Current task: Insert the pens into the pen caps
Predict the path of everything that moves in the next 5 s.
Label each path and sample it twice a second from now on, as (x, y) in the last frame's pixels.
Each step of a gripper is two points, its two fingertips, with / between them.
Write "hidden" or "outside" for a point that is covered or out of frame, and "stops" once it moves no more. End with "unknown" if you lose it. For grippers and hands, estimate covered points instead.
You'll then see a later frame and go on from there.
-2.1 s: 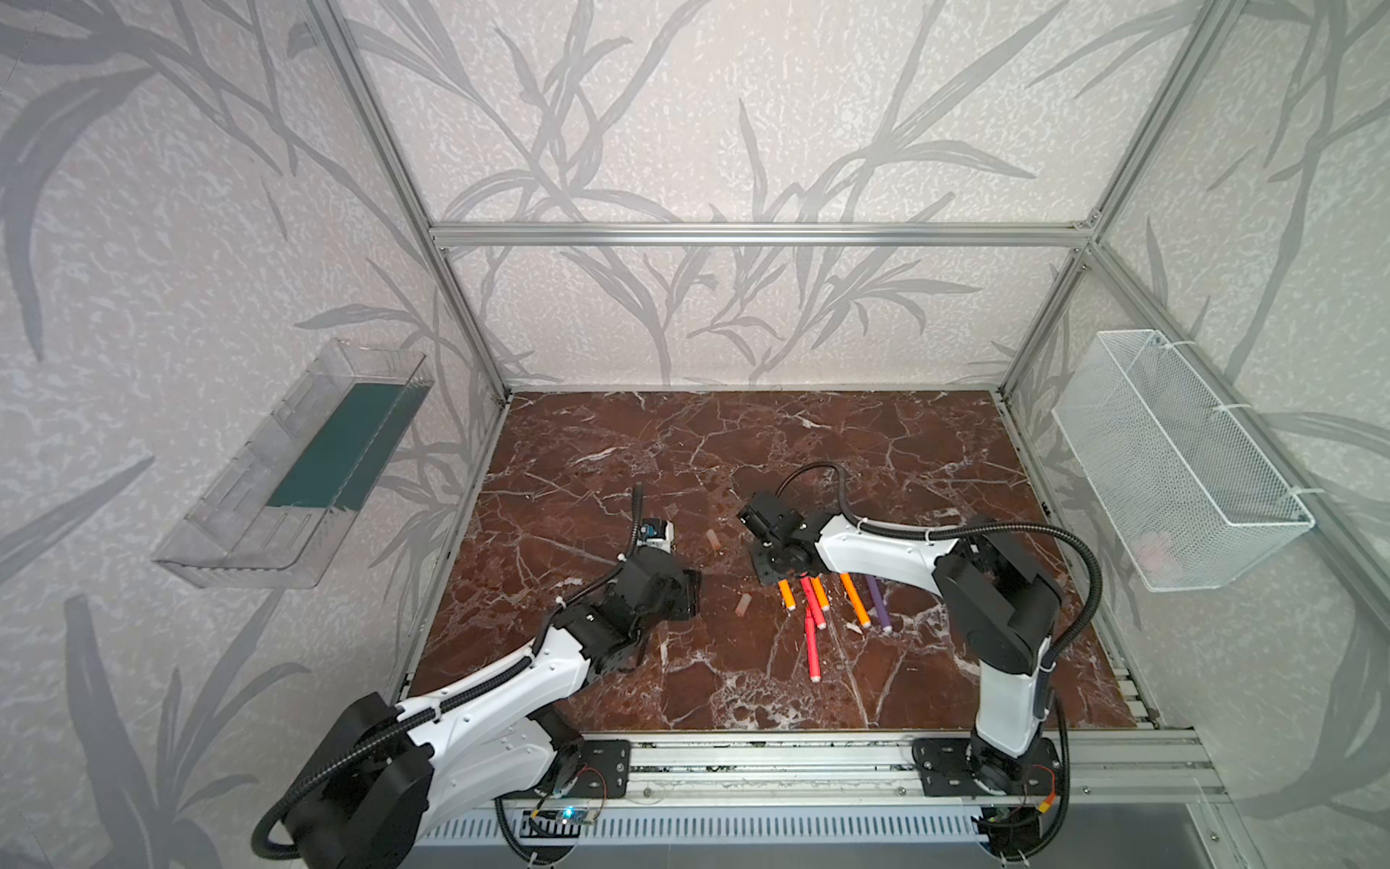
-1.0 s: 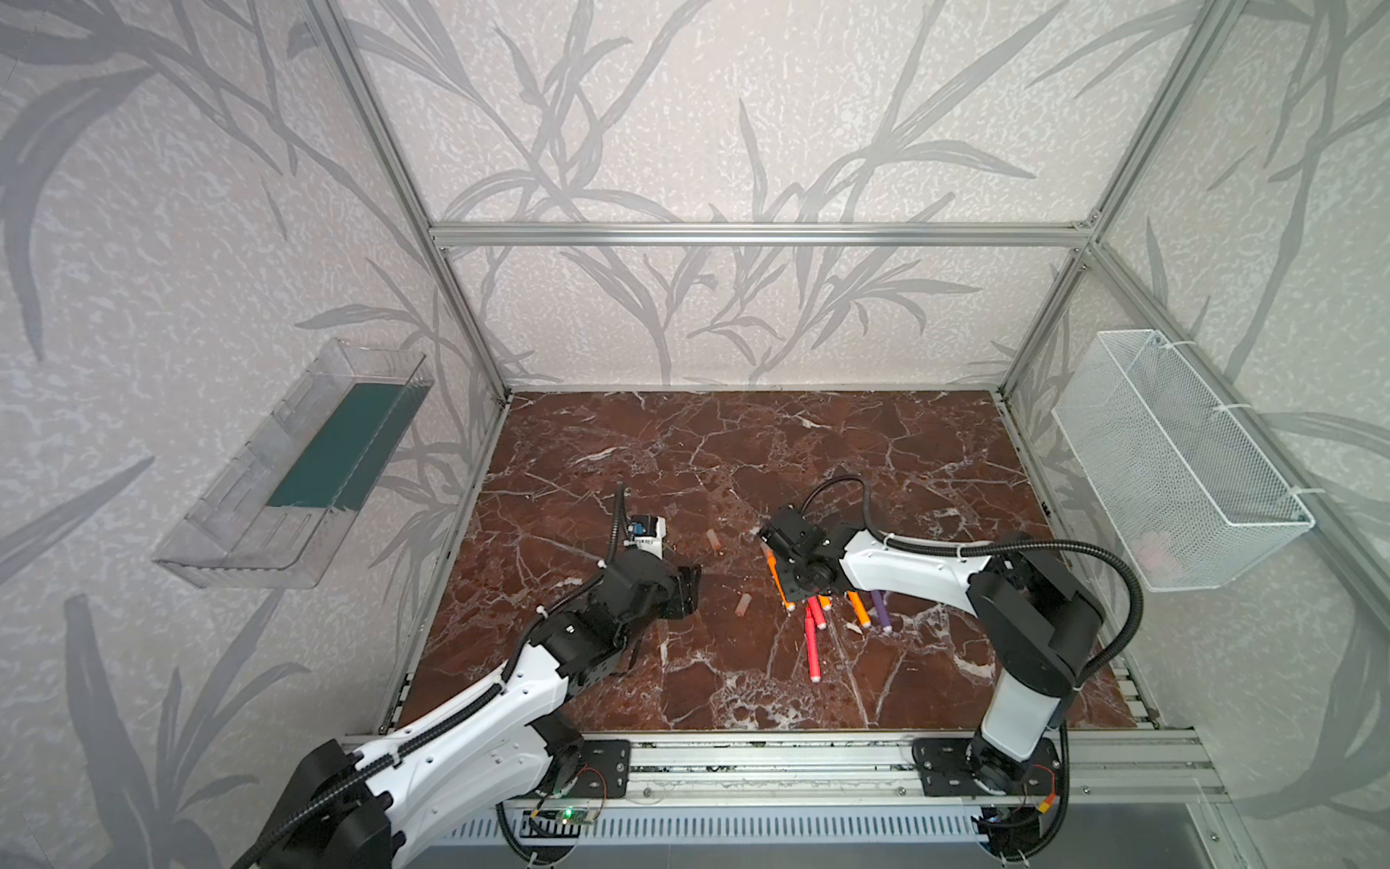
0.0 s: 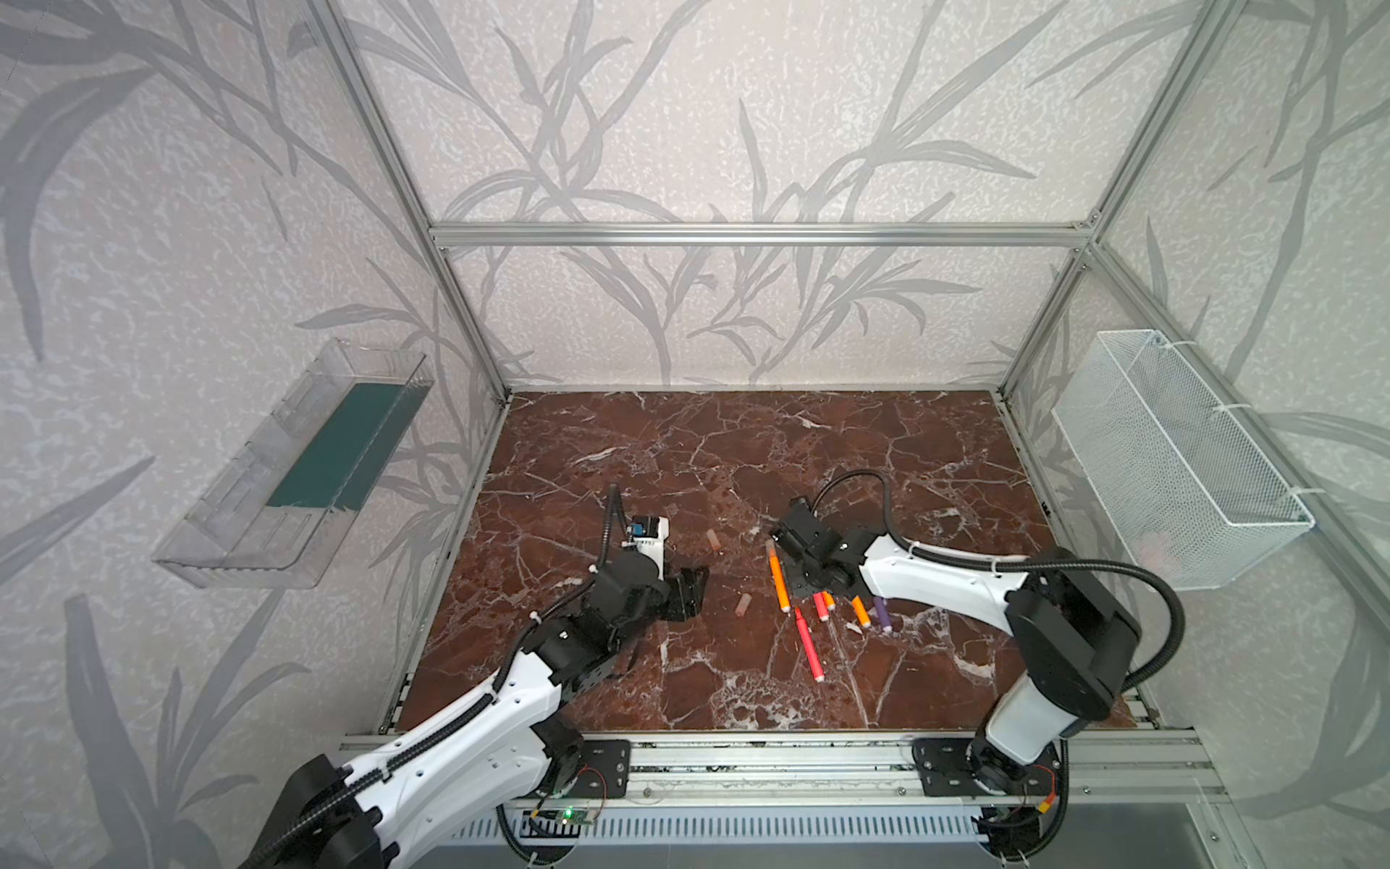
pink highlighter pen: (812, 587) (797, 565) (760, 574) (747, 579) (708, 570) (662, 558) stops
left gripper: (702, 569)/(708, 587) (732, 582)/(743, 597) (758, 595)/(769, 610) (743, 593)/(754, 603) (704, 583)/(717, 589) (658, 571)/(673, 574) stops
right gripper: (806, 589)/(819, 584) (793, 578)/(799, 565) (758, 576)/(764, 563) (747, 578)/(754, 563) (756, 588)/(763, 571) (769, 600)/(778, 582) (756, 621)/(764, 604) (735, 620)/(749, 604) (729, 615)/(747, 601) (734, 610)/(747, 600) (736, 602)/(748, 592)

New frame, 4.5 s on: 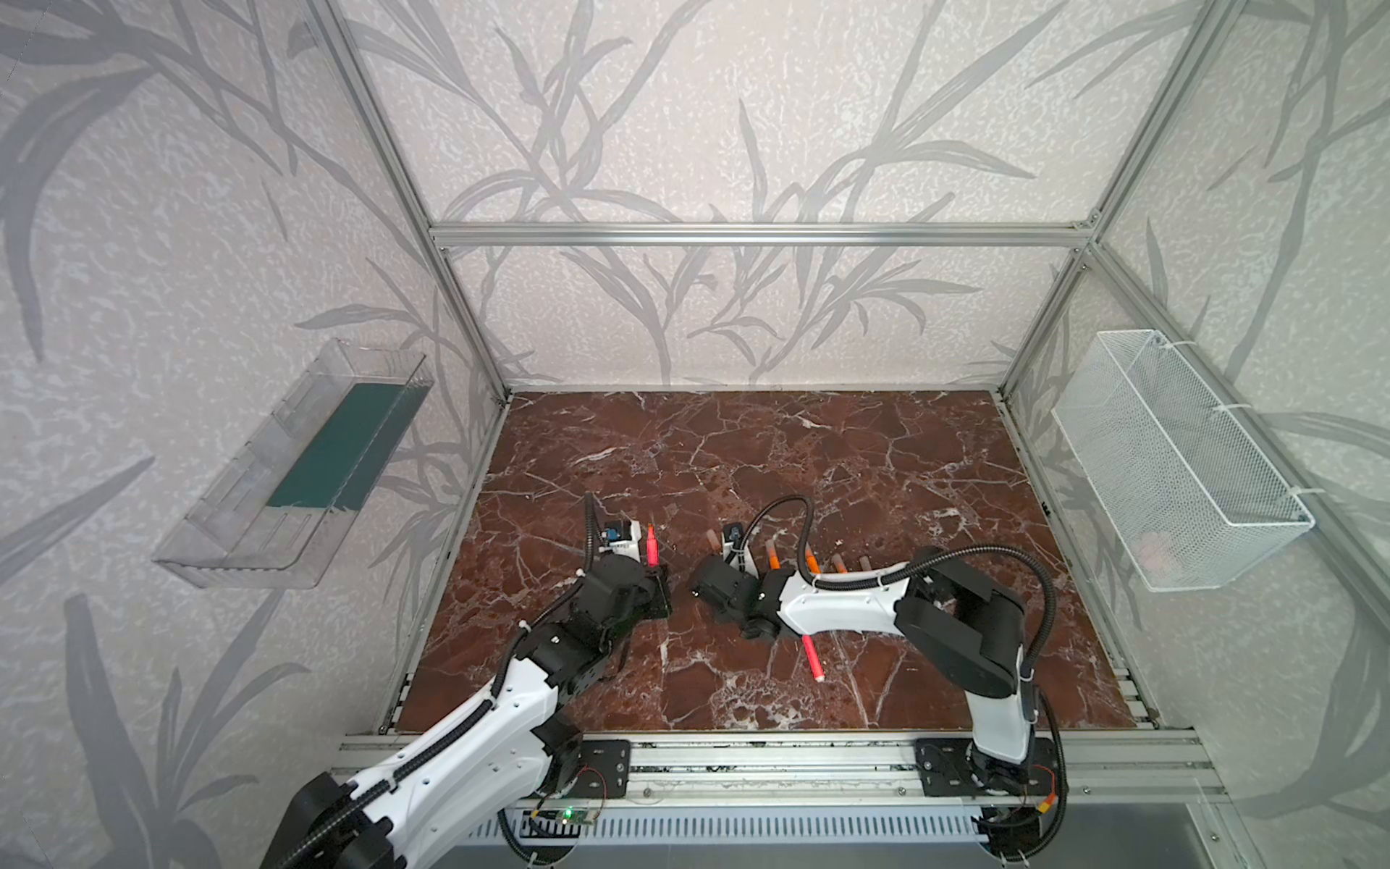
pink highlighter pen: (654, 561) (663, 563) (672, 566) (705, 577) (748, 598) (761, 605) (760, 602) stops
left gripper: (649, 574)/(665, 576) (659, 575)/(675, 578) (669, 577)/(685, 581) (702, 588)/(717, 595) (744, 607)/(756, 617) (758, 612)/(769, 623) (756, 608)/(768, 619) stops
right gripper: (734, 610)/(747, 600) (736, 602)/(748, 592) (737, 594)/(749, 585) (757, 571)/(765, 560) (786, 547)/(794, 536) (780, 541)/(791, 532) stops

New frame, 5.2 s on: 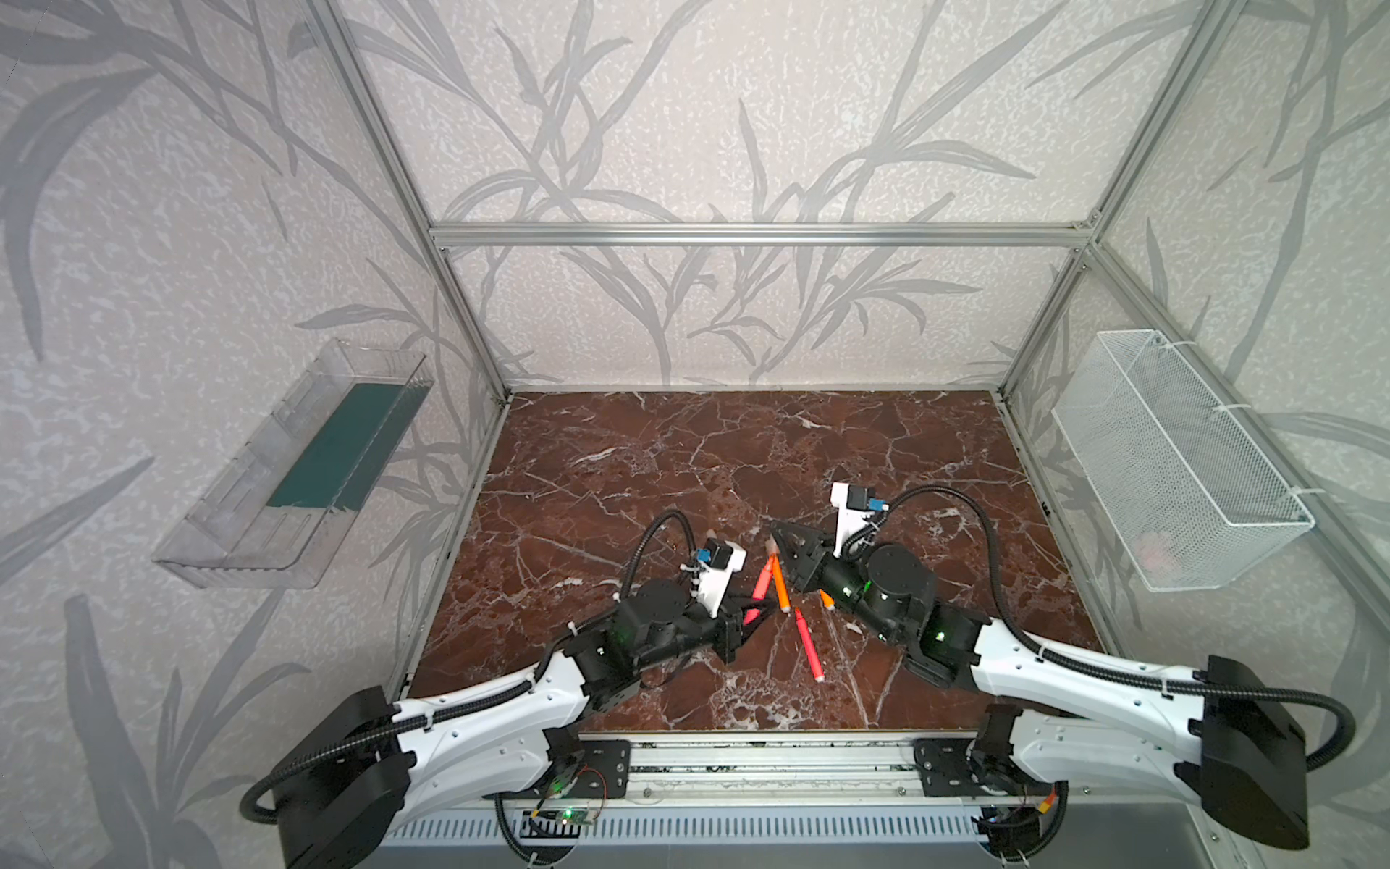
pink highlighter pen: (758, 593) (755, 590) (749, 587) (741, 584) (730, 584) (733, 574) (742, 584) (746, 589) (740, 582) (731, 584) (723, 584)
translucent pink pen cap: (778, 541) (771, 541) (760, 543) (751, 545) (741, 552) (742, 537) (752, 549) (757, 555) (751, 547) (742, 548) (734, 548)
left gripper: (751, 602)/(764, 613) (748, 599)/(761, 610) (743, 595)/(756, 606) (734, 595)/(749, 604) (723, 595)/(738, 604) (728, 584)/(744, 591) (736, 595)/(751, 602) (739, 600)/(754, 607) (733, 592)/(746, 599) (728, 586)/(739, 595) (721, 585)/(731, 595)
right gripper: (771, 537)/(782, 528) (765, 537)/(775, 529) (754, 541)/(764, 532) (747, 545)/(758, 537) (736, 554)/(747, 545) (746, 570)/(760, 552) (744, 556)/(760, 541) (742, 546)/(759, 533) (737, 538)/(755, 527) (733, 538)/(749, 527) (726, 540)/(741, 531)

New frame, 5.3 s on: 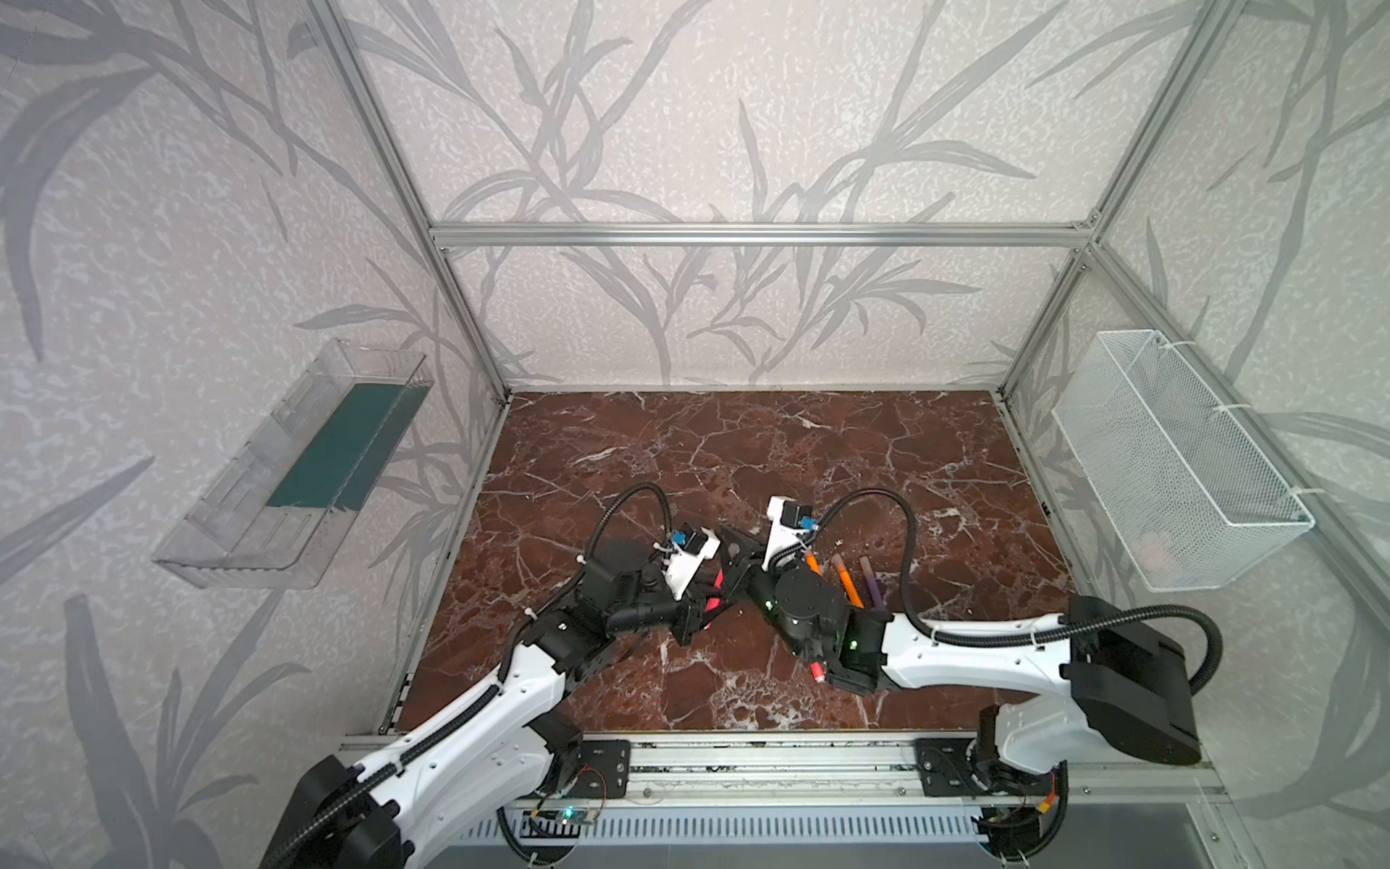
pink highlighter pen: (719, 580) (719, 587) (717, 581) (716, 587) (734, 590) (766, 577) (748, 584) stops
translucent pink pen cap: (730, 545) (728, 550) (721, 547) (718, 552) (736, 550) (771, 537) hidden hidden (743, 554) stops
left gripper: (715, 589)/(725, 597) (715, 595)/(728, 604) (709, 587)/(724, 594) (708, 587)/(725, 598) (710, 581)/(728, 596) (701, 566)/(713, 577) (680, 554)/(688, 571) stops
right gripper: (721, 541)/(734, 534) (719, 550)/(734, 543) (712, 582)/(727, 572) (710, 584)/(723, 576) (728, 577)/(741, 569) (759, 571)/(773, 567) (739, 578)/(756, 574) (751, 585)/(772, 580) (791, 608)/(811, 602) (798, 637)/(820, 631) (799, 647)/(816, 641)

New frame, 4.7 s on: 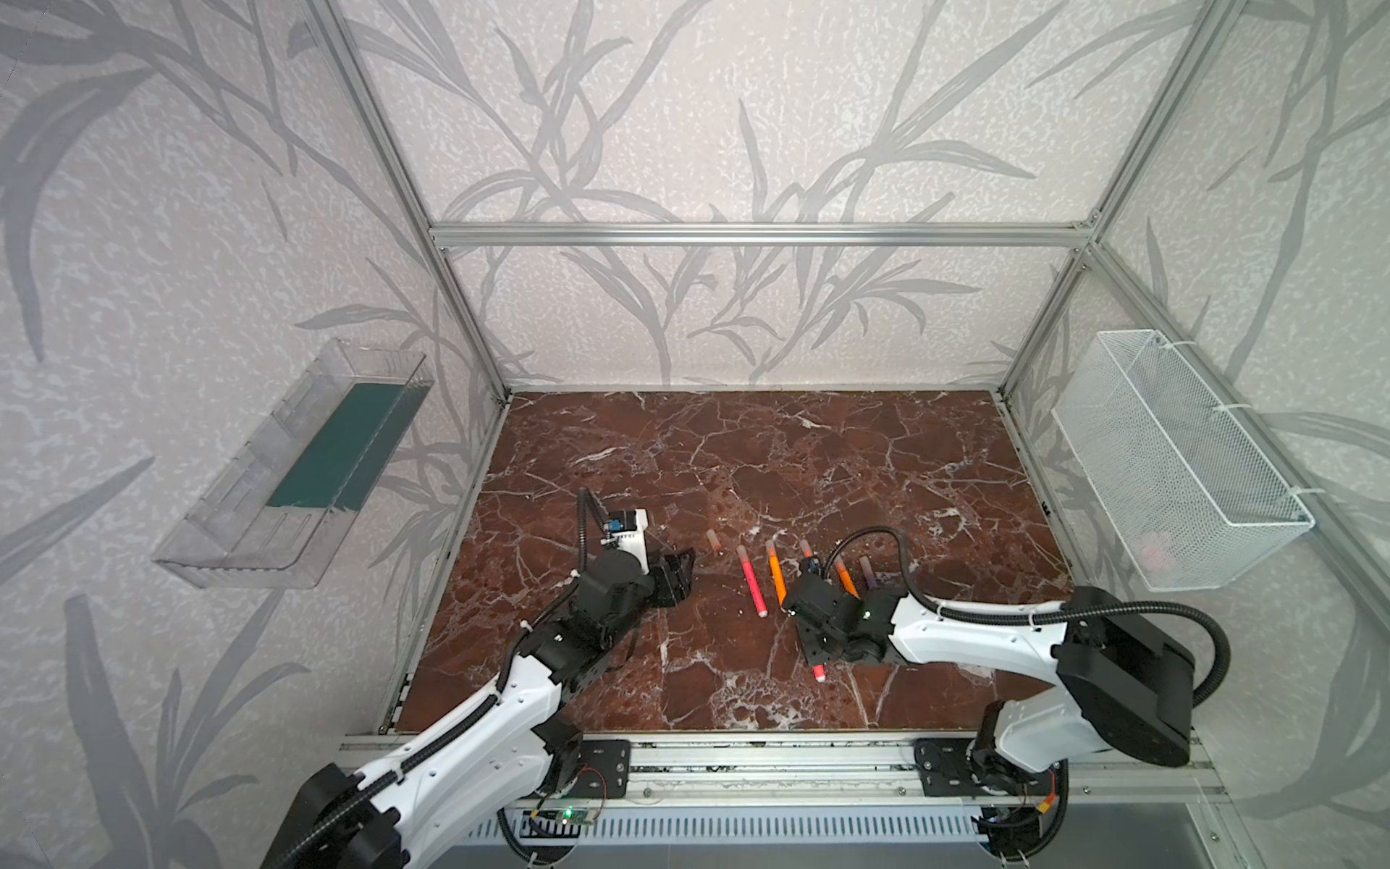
pink highlighter pen: (808, 643) (809, 642) (814, 631) (808, 600) (784, 591) (774, 591) (778, 594) (783, 597) (774, 597) (701, 562) (653, 558)
left gripper: (682, 552)/(695, 563) (683, 553)/(696, 563) (692, 558)/(705, 567) (756, 593)/(769, 606) (774, 599)/(785, 614) (767, 598)/(778, 609) (770, 600)/(781, 611) (774, 604)/(785, 615) (765, 606)/(776, 617) (697, 574)/(713, 579) (651, 569)/(668, 571)
right gripper: (797, 647)/(821, 641) (800, 646)/(815, 639) (805, 635)/(821, 629) (802, 598)/(813, 589) (779, 591)/(790, 583) (774, 589)/(784, 580) (779, 589)/(790, 580) (785, 594)/(796, 582) (776, 600)/(790, 579) (764, 583)/(777, 560) (711, 557)/(729, 543)

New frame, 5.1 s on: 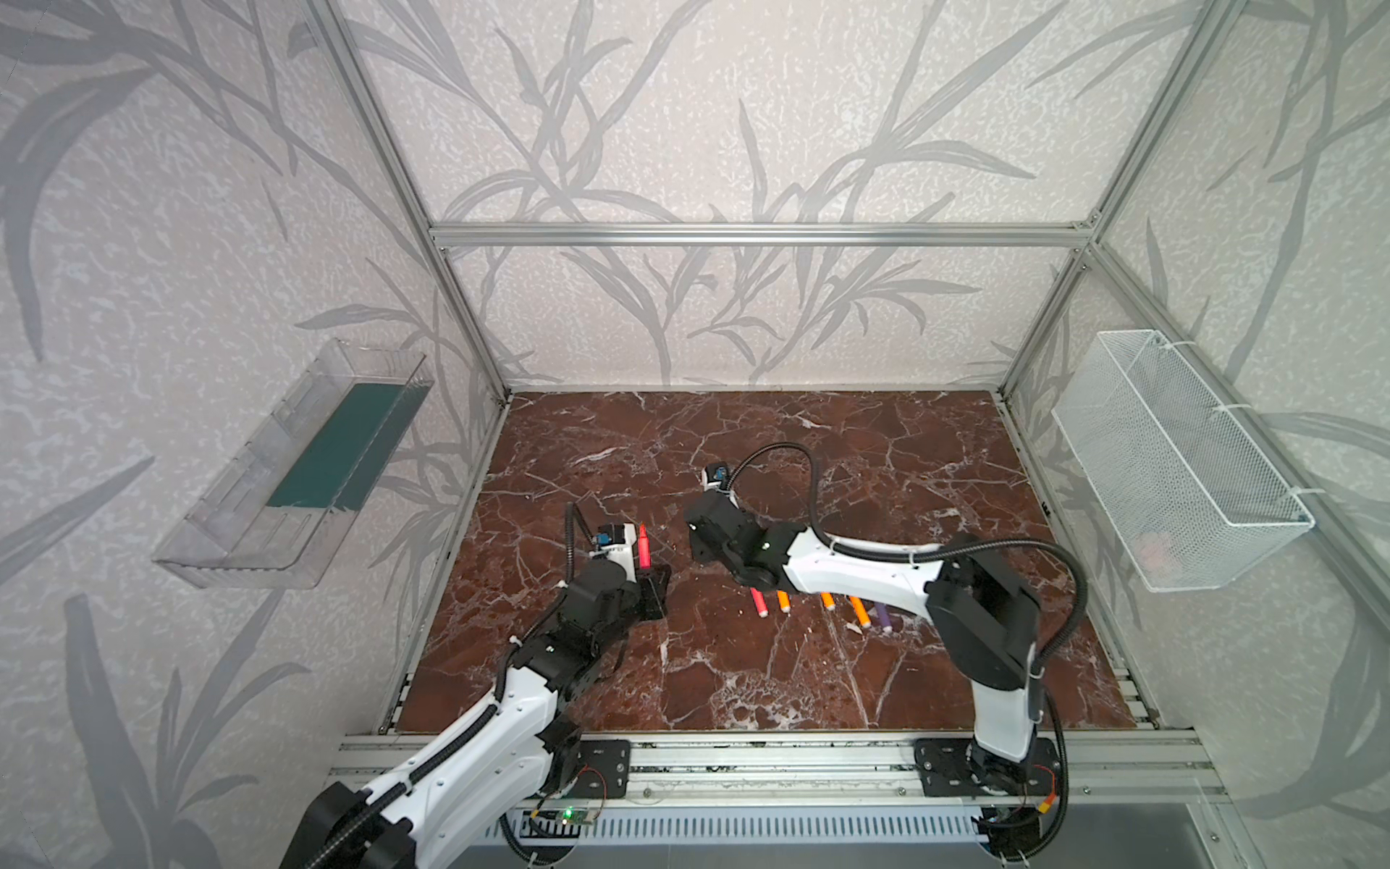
pink highlighter pen: (645, 561) (643, 561) (643, 561) (655, 559) (691, 571) (732, 587) (774, 603) stops
left gripper: (643, 571)/(660, 574) (641, 571)/(658, 574) (641, 571)/(658, 574) (653, 571)/(673, 574) (688, 584)/(706, 588) (728, 600)/(744, 606) (767, 616)/(783, 624) stops
right gripper: (693, 550)/(712, 539) (698, 550)/(716, 537) (704, 545)/(717, 534) (704, 543)/(717, 534) (731, 545)/(743, 536) (765, 547)/(777, 538) (799, 549)/(810, 541) stops

